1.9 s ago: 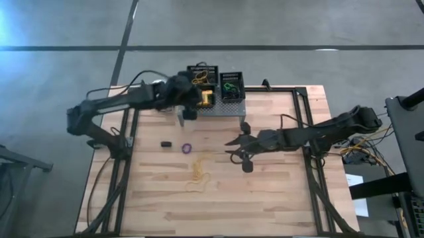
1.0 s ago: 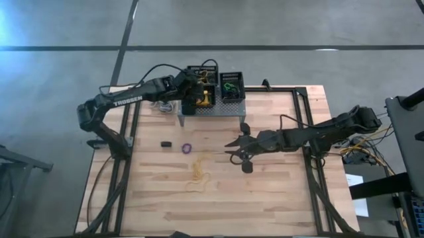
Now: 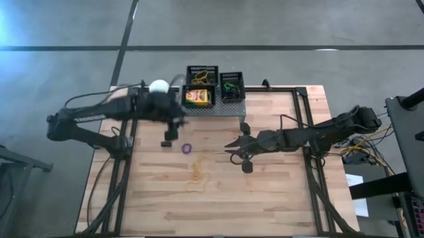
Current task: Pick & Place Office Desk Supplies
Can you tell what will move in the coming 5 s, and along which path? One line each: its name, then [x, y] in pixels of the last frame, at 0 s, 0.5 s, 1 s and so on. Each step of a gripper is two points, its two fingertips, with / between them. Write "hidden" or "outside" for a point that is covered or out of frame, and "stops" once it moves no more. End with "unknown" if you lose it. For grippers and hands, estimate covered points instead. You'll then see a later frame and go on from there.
small black block: [166, 144] hidden hidden hidden hidden [199, 139] hidden hidden hidden [201, 78] [201, 78]
robot's left gripper: [188, 114]/[188, 121] [174, 145]/[175, 151] [165, 141]/[168, 146] [166, 139]/[170, 147] [175, 150]/[175, 151] [205, 127]/[205, 127] [205, 70]/[205, 70] [201, 75]/[202, 78] [195, 65]/[199, 73] [199, 110]/[200, 118] [189, 151]/[190, 159]
robot's right gripper: [225, 151]/[225, 148] [221, 155]/[221, 152] [223, 154]/[223, 152] [223, 154]/[223, 152] [223, 154]/[223, 151] [220, 153]/[220, 150] [220, 153]/[220, 150] [221, 153]/[221, 150] [220, 153]/[220, 150] [216, 159]/[216, 157] [211, 159]/[211, 153]

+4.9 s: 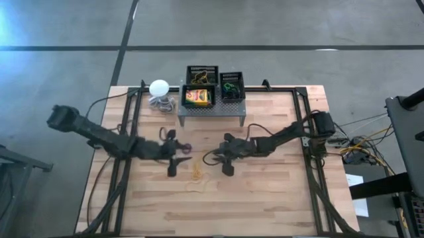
yellow rubber band: [203, 161] [203, 161] [204, 161] [210, 153] [210, 134] [205, 111] [200, 88] [201, 77] stops
robot's left gripper: [192, 149]/[193, 157] [185, 148]/[187, 156] [186, 148]/[187, 156] [186, 148]/[188, 156] [186, 148]/[188, 155] [186, 148]/[188, 156] [186, 147]/[188, 155] [186, 147]/[188, 155] [186, 148]/[188, 155] [182, 152]/[184, 159] [186, 147]/[187, 156]
robot's right gripper: [213, 159]/[213, 154] [206, 161]/[206, 156] [211, 159]/[211, 159] [213, 148]/[213, 148] [208, 122]/[208, 122] [200, 79]/[200, 79] [202, 65]/[202, 65] [210, 73]/[210, 73] [203, 80]/[205, 75] [212, 133]/[212, 130] [220, 151]/[221, 149]

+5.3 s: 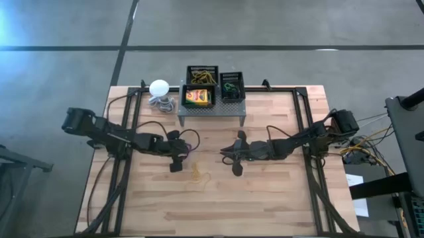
purple hair tie: [187, 148] hidden [201, 158] [209, 162] [212, 164] [214, 167] [218, 147] [229, 96] [228, 87] [228, 93] [228, 95]
robot's left gripper: [187, 148]/[187, 156] [190, 153]/[191, 155] [202, 161]/[202, 161] [212, 164]/[212, 165] [213, 164]/[213, 165] [215, 158]/[214, 164] [204, 152]/[203, 161] [202, 147]/[203, 155] stops
robot's right gripper: [220, 152]/[221, 151] [220, 156]/[220, 154] [219, 157]/[219, 153] [218, 164]/[217, 155] [213, 166]/[212, 160] [216, 166]/[216, 166] [222, 154]/[222, 154] [236, 93]/[236, 93] [238, 88]/[238, 88] [234, 89]/[235, 87] [225, 91]/[229, 84]

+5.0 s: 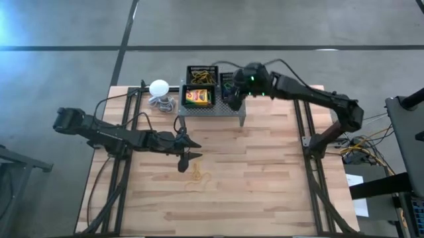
yellow rubber band: [197, 172] [197, 172] [197, 172] [197, 172] [197, 172] [197, 172] [198, 170] [210, 158] [218, 153] stops
robot's left gripper: [201, 147]/[202, 155] [201, 147]/[202, 155] [201, 147]/[202, 155] [201, 148]/[201, 156] [201, 147]/[202, 155] [183, 145]/[183, 153] [179, 142]/[179, 150] [185, 140]/[186, 148] [199, 137]/[201, 146] [218, 144]/[218, 155] [224, 148]/[224, 154]
robot's right gripper: [225, 91]/[229, 84] [226, 122]/[227, 114] [238, 139]/[238, 132] [235, 165]/[234, 158] [210, 165]/[210, 159] [199, 165]/[198, 160] [204, 160]/[204, 159] [215, 146]/[215, 146] [223, 140]/[223, 140] [222, 148]/[222, 148] [222, 148]/[222, 148]

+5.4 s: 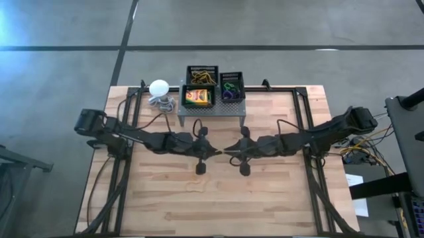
yellow rubber band: [221, 154] [212, 149] [208, 129] [207, 105] [207, 84] [212, 80] [208, 76] [207, 81] [204, 82] stops
robot's left gripper: [222, 154]/[222, 154] [213, 146]/[213, 146] [206, 123]/[206, 123] [201, 94]/[201, 94] [211, 79]/[211, 79] [216, 71]/[216, 71] [210, 64]/[210, 64] [207, 72]/[209, 75] [199, 74]/[202, 81] [195, 83]/[198, 88] [200, 89]/[202, 96]
robot's right gripper: [224, 151]/[224, 150] [238, 153]/[238, 146] [248, 150]/[248, 144] [250, 150]/[250, 144] [249, 150]/[249, 145] [249, 149]/[249, 144] [249, 149]/[249, 144] [249, 148]/[249, 144] [242, 150]/[243, 144] [220, 156]/[221, 148] [221, 153]/[222, 147]

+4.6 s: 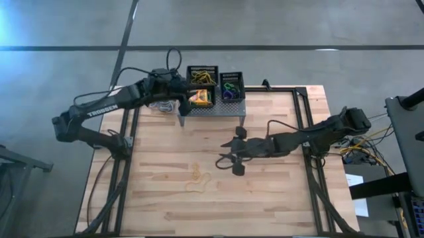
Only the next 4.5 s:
robot's left gripper: [195, 87]/[197, 91] [200, 88]/[204, 95] [202, 92]/[203, 94] [202, 84]/[202, 84] [198, 52]/[198, 52] [197, 66]/[198, 66] [190, 68]/[195, 75] [190, 114]/[191, 120] [183, 146]/[185, 152] [181, 148]/[183, 153]
robot's right gripper: [220, 155]/[221, 147] [222, 153]/[222, 148] [223, 155]/[224, 151] [223, 154]/[224, 152] [223, 154]/[223, 152] [222, 154]/[222, 151] [219, 155]/[219, 151] [209, 171]/[208, 164] [206, 176]/[204, 171] [211, 174]/[211, 174]

